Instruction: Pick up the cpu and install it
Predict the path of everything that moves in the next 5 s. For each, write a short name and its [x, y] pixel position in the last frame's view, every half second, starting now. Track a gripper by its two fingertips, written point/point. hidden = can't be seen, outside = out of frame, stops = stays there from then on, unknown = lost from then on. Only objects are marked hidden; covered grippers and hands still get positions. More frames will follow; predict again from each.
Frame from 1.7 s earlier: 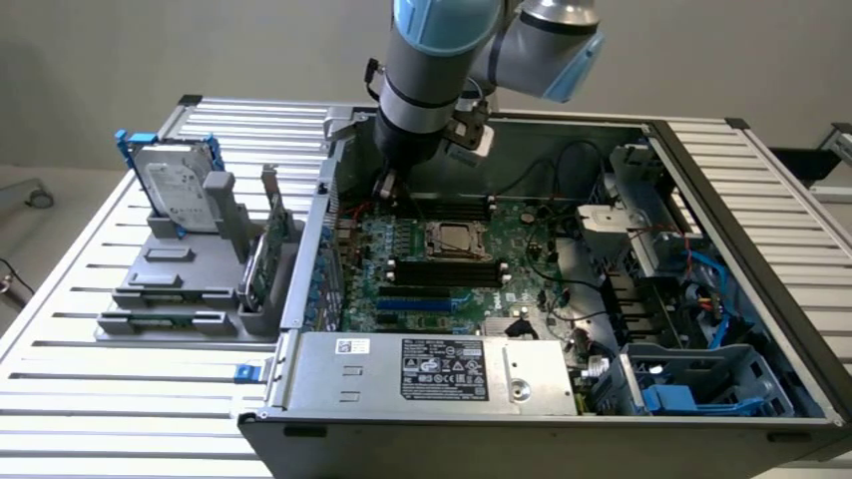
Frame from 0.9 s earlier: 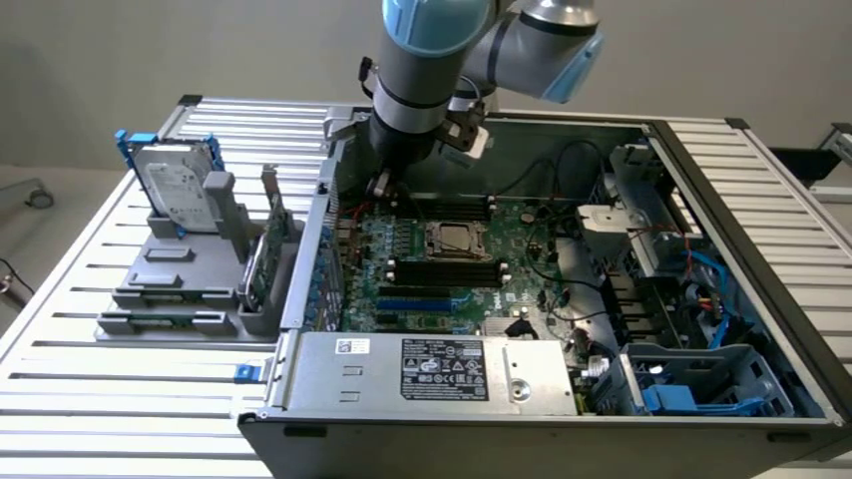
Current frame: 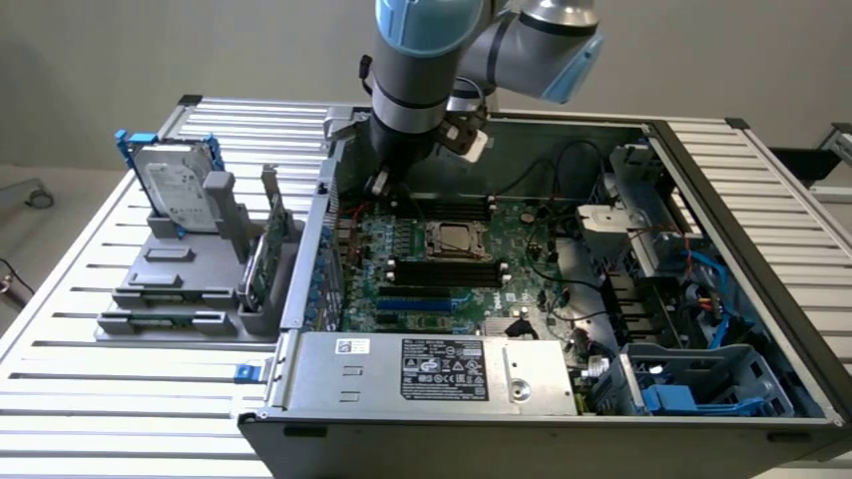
thin metal CPU socket lever: [415, 204] [416, 204] [417, 204] [417, 204] [419, 203] [420, 202] [423, 201] [426, 201] [432, 202] [439, 205] [443, 206]
gripper: [393, 191]/[394, 190] [395, 191]/[395, 191] [396, 191]/[397, 191] [398, 192]/[399, 192] [401, 193]/[401, 193] [404, 194]/[405, 193] [410, 193]/[410, 193] [416, 193]/[416, 193] [419, 195]/[419, 194] stops

